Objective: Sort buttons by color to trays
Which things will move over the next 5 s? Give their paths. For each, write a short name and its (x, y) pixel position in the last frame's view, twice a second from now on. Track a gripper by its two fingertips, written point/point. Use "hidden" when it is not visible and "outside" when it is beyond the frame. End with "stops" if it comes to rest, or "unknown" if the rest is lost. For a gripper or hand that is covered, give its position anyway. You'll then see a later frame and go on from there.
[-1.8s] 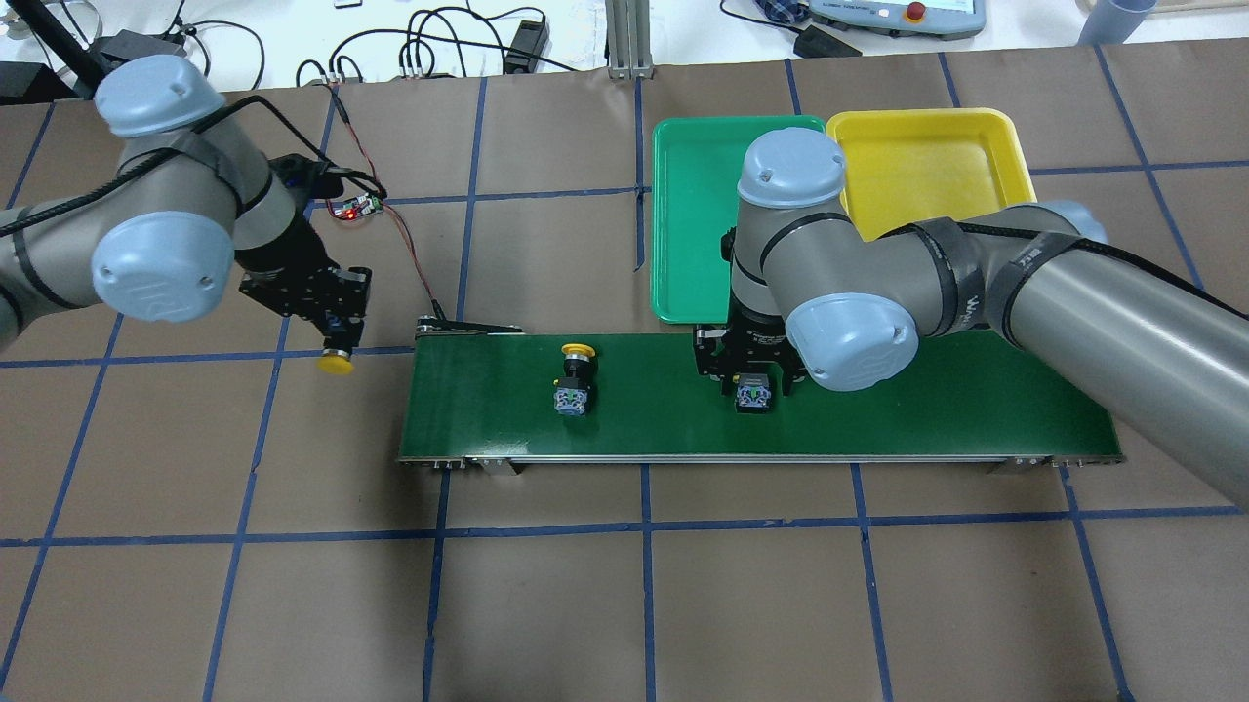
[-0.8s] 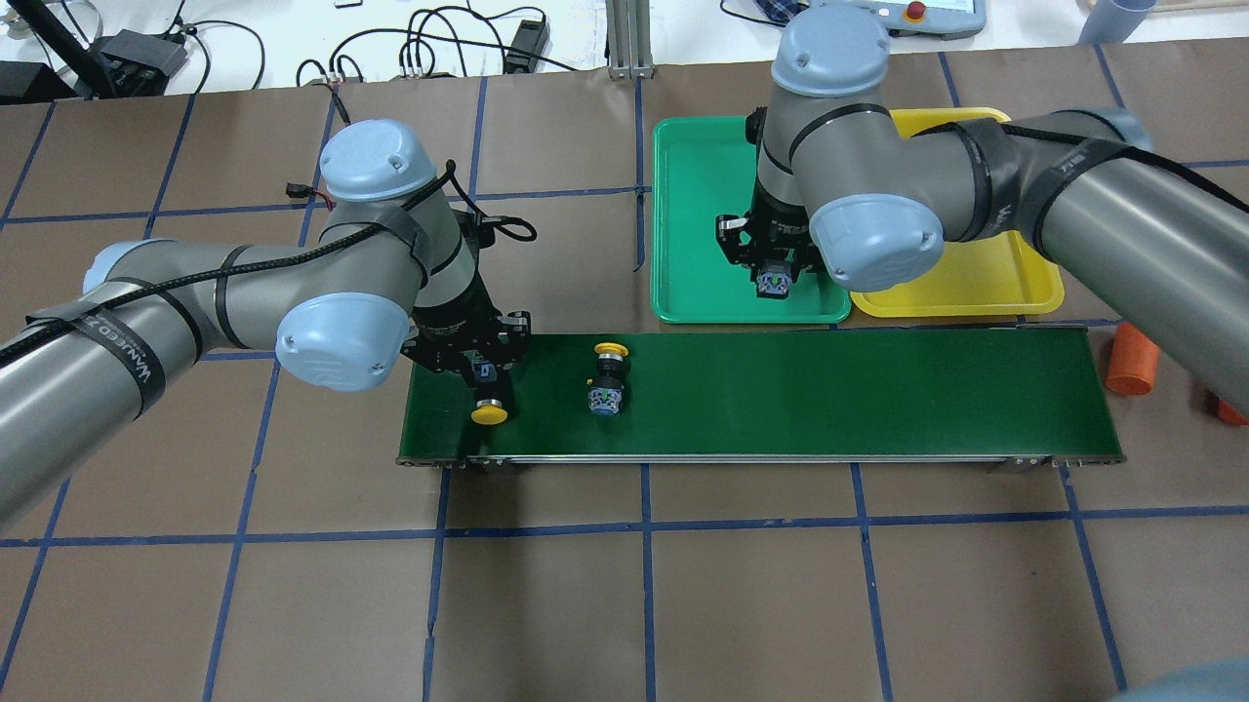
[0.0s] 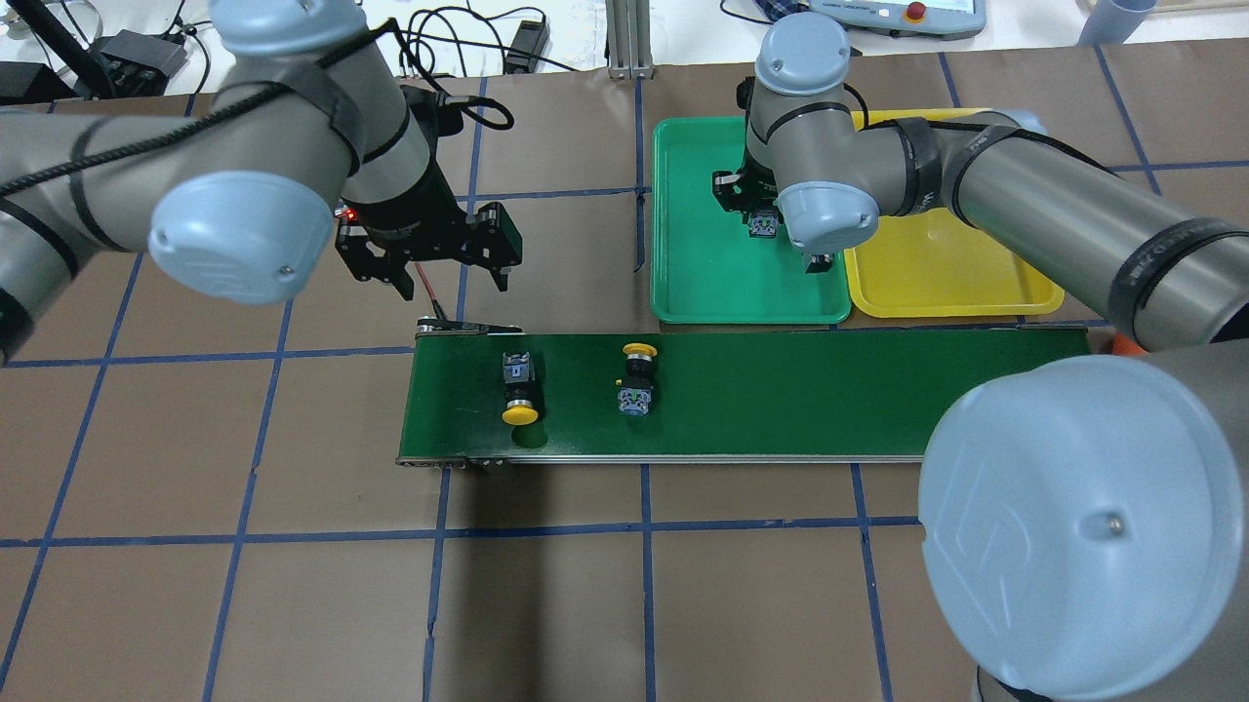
yellow-capped push button: (636, 378) (653, 378) (670, 378) (687, 378) (703, 378) (721, 378) (739, 378) (756, 378) (773, 378) (816, 333) (932, 242)
yellow-capped push button: (519, 388) (536, 388) (553, 388) (570, 388) (586, 388) (602, 388) (620, 388) (637, 388) (654, 388) (670, 388) (686, 388)
robot's left gripper: (415, 294)/(500, 285) (302, 254)/(398, 245) (284, 226)/(378, 216) (274, 214)/(369, 210) (268, 220)/(365, 217) stops
robot's right gripper: (749, 215)/(781, 215) (737, 197)/(805, 198) (763, 234)/(844, 235) (783, 309)/(871, 309) (780, 332)/(867, 329) (769, 342)/(854, 341) (734, 354)/(813, 357) (724, 364)/(799, 368) (745, 376)/(785, 377) (796, 330)/(824, 330) (912, 233)/(941, 230)

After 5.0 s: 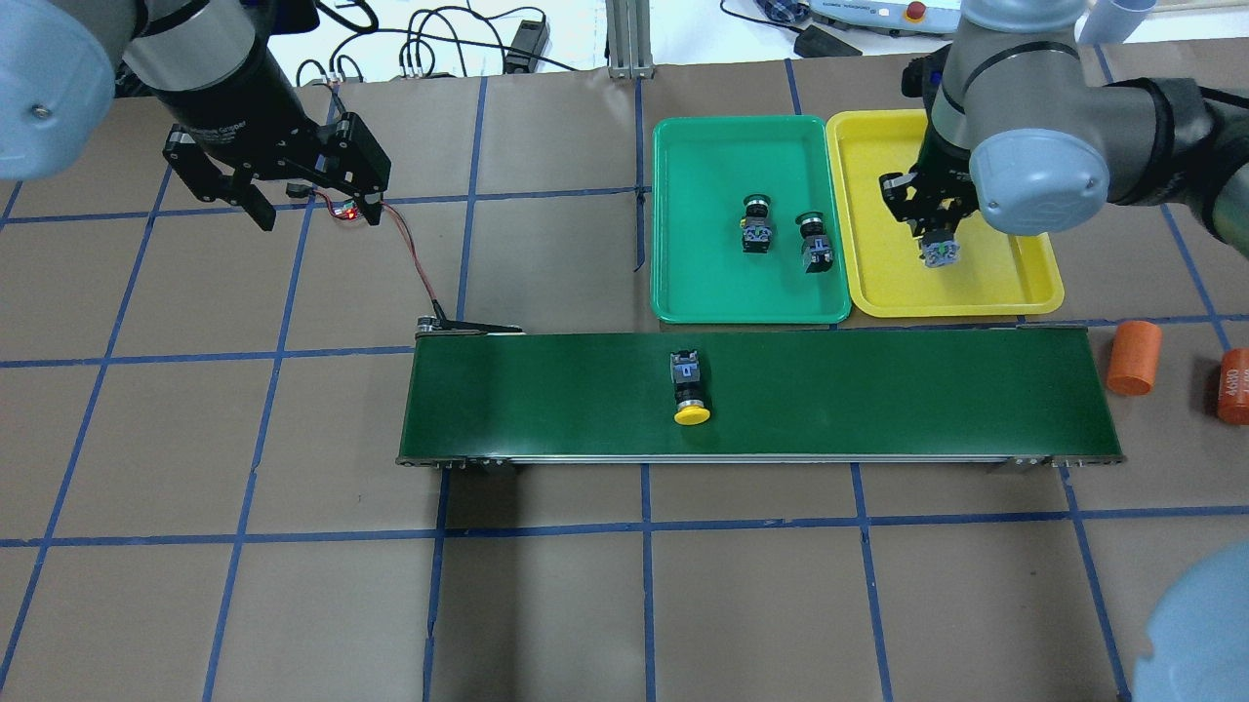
yellow-capped push button: (937, 238) (989, 226) (987, 248) (984, 248) (984, 248) (984, 248) hidden hidden hidden hidden hidden
yellow-capped push button: (687, 388) (704, 388) (721, 388) (737, 388) (754, 388) (771, 388) (788, 388) (806, 388) (824, 388) (843, 386) (872, 333)
robot's right gripper: (916, 231)/(945, 228) (977, 217)/(1004, 212) (991, 219)/(1027, 213) (984, 212)/(1063, 198) (974, 238)/(1063, 228) (859, 303)/(944, 296) (802, 347)/(880, 343) (793, 369)/(869, 367) (791, 368)/(864, 366) (821, 372)/(851, 371) (854, 312)/(882, 313)

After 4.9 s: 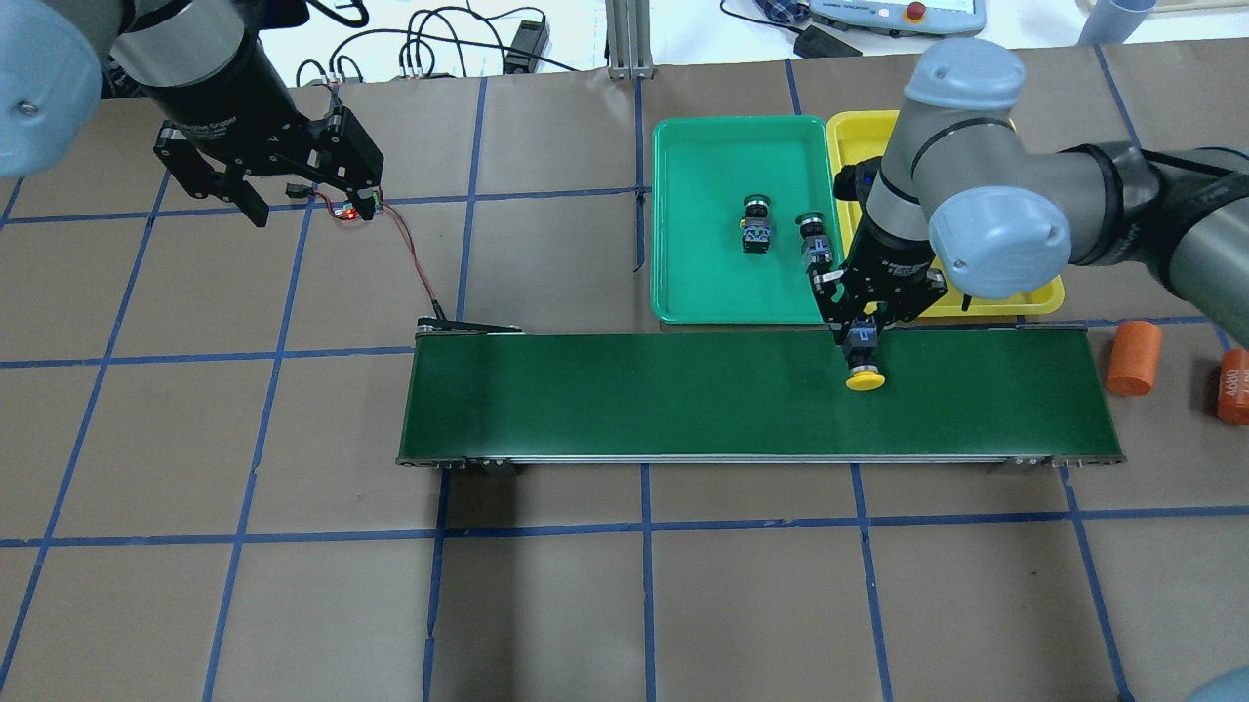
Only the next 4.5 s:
yellow-capped push button: (863, 355) (902, 261) (929, 226) (926, 237) (941, 248) stops
robot's right gripper: (841, 339)/(868, 339) (895, 223)/(922, 223) (912, 210)/(938, 208) (915, 203)/(957, 200) (920, 192)/(1000, 187) (890, 243)/(990, 236) (901, 310)/(1014, 304) (898, 295)/(1010, 290) (890, 295)/(998, 290) (874, 289)/(980, 287)

